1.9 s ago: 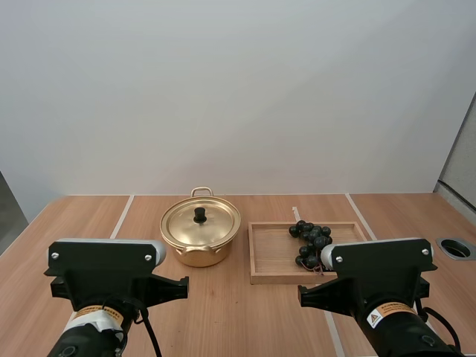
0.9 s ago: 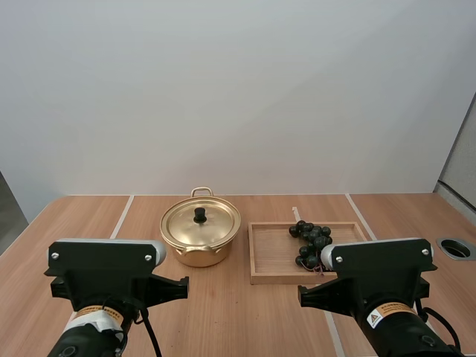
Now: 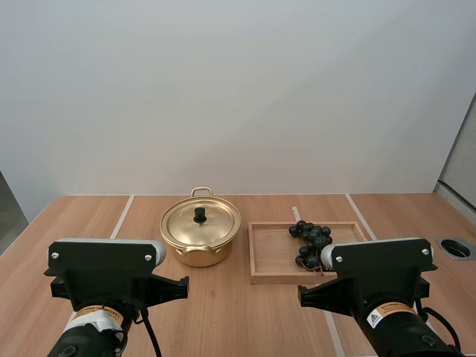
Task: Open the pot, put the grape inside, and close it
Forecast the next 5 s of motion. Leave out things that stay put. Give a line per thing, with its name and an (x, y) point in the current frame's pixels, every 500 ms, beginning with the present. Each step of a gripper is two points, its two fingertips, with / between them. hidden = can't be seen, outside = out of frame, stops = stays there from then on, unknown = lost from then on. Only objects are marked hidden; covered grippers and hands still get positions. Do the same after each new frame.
robot's left gripper: (141, 255)/(141, 255) (140, 250)/(140, 250) (126, 193)/(126, 193) (117, 130)/(117, 130) (136, 144)/(136, 144) (140, 154)/(140, 154) (137, 139)/(137, 139) (140, 125)/(176, 152) (180, 165)/(207, 186) (189, 178)/(213, 196) (192, 198)/(215, 214)
robot's right gripper: (342, 265)/(342, 265) (343, 264)/(343, 264) (358, 196)/(358, 196) (351, 156)/(352, 156) (346, 148)/(346, 148) (342, 160)/(342, 160) (342, 159)/(342, 159) (322, 161)/(361, 147) (316, 167)/(356, 154) (306, 177)/(344, 167) (305, 178)/(343, 168)

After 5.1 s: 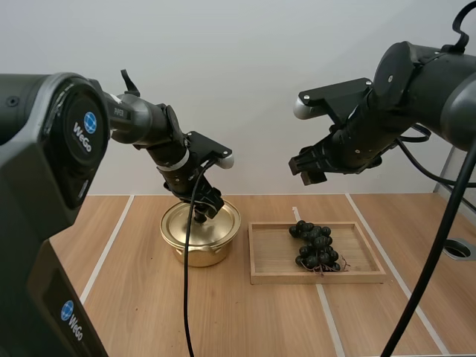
gold pot lid with black knob: (201, 222) (201, 222) (201, 222) (200, 220) (198, 172) (193, 123) (188, 103) (185, 94) (185, 96) (185, 97) (177, 54)
bunch of dark grapes: (315, 247) (315, 247) (315, 247) (315, 247) (315, 247) (315, 247) (315, 247) (315, 247) (315, 248) (314, 239) (305, 206)
robot's left gripper: (192, 200)/(215, 216) (192, 204)/(215, 219) (195, 207)/(211, 218) (199, 211)/(208, 216) (198, 158)/(208, 163) (189, 106)/(201, 114) (182, 84)/(195, 93) (178, 76)/(193, 86) (179, 78)/(193, 88) (178, 78)/(193, 88) (167, 25)/(184, 37)
robot's right gripper: (305, 178)/(343, 168) (305, 178)/(343, 168) (305, 178)/(342, 168) (305, 178)/(342, 168) (312, 210)/(349, 200) (309, 239)/(344, 230) (304, 249)/(337, 242) (302, 266)/(333, 259) (305, 268)/(329, 262) (305, 255)/(328, 250) (306, 216)/(326, 211)

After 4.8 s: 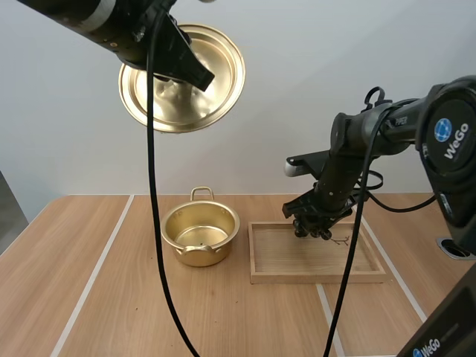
gold pot lid with black knob: (182, 78) (170, 17) (164, 8) (156, 0) (149, 0) stops
bunch of dark grapes: (312, 219) (295, 188) (253, 192) (217, 196) (204, 203) (196, 215) (196, 224) (197, 229) stops
robot's left gripper: (174, 58)/(189, 69) (161, 1)/(179, 14) outside outside outside outside outside outside stops
robot's right gripper: (306, 230)/(327, 225) (299, 200)/(318, 197) (223, 187)/(239, 181) (216, 203)/(231, 197) (206, 201)/(221, 194) (193, 225)/(207, 217) (194, 228)/(208, 220) (197, 244)/(210, 236) (201, 251)/(213, 243) (193, 254)/(217, 240) (195, 244)/(219, 229)

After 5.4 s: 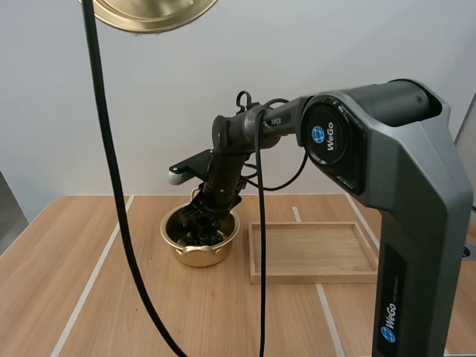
gold pot lid with black knob: (150, 0) (150, 0) (152, 0) (166, 49) (180, 99) (190, 146) (199, 173) (198, 193) (196, 212) (197, 216) (199, 220)
robot's left gripper: outside outside outside (156, 0)/(176, 11) (173, 79)/(188, 87) (184, 134)/(197, 140) (195, 162)/(207, 167) (196, 190)/(207, 194) (193, 201)/(204, 206) (194, 204)/(204, 210) (199, 212)/(209, 218)
robot's right gripper: (195, 232)/(220, 217) (198, 202)/(223, 185) (240, 162)/(270, 148) (310, 127)/(339, 118) (356, 112)/(356, 112) (353, 141)/(354, 141) (346, 141)/(346, 141) stops

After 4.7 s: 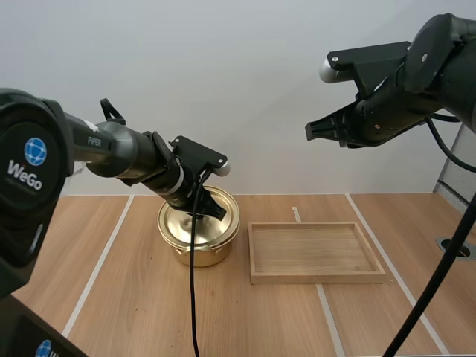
robot's left gripper: (197, 205)/(207, 210) (199, 212)/(209, 217) (199, 212)/(209, 217) (192, 207)/(218, 221) (192, 181)/(219, 195) (187, 102)/(213, 115) (182, 98)/(182, 98) (150, 93)/(150, 93) (124, 145)/(124, 145) (122, 204)/(122, 204) (141, 230)/(141, 230)
robot's right gripper: (345, 140)/(345, 140) (344, 140)/(344, 140) (344, 140)/(344, 140) (344, 140)/(344, 140) (344, 140)/(344, 140) (343, 142)/(344, 142) (341, 142)/(342, 142) (323, 127)/(323, 127) (326, 146)/(327, 146) (327, 190)/(327, 190) (325, 208)/(325, 208)

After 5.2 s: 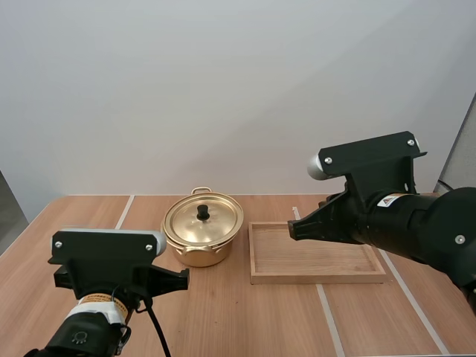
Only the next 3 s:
robot's left gripper: (143, 247)/(143, 247) (143, 250)/(143, 250) (143, 250)/(143, 250) (131, 244)/(131, 244) (129, 255)/(129, 255) (139, 256)/(139, 256) (139, 256)/(139, 256)
robot's right gripper: (325, 208)/(325, 208) (324, 210)/(324, 210) (332, 218)/(332, 218) (329, 233)/(329, 233) (334, 233)/(334, 233) (342, 259)/(342, 259) (341, 264)/(341, 264)

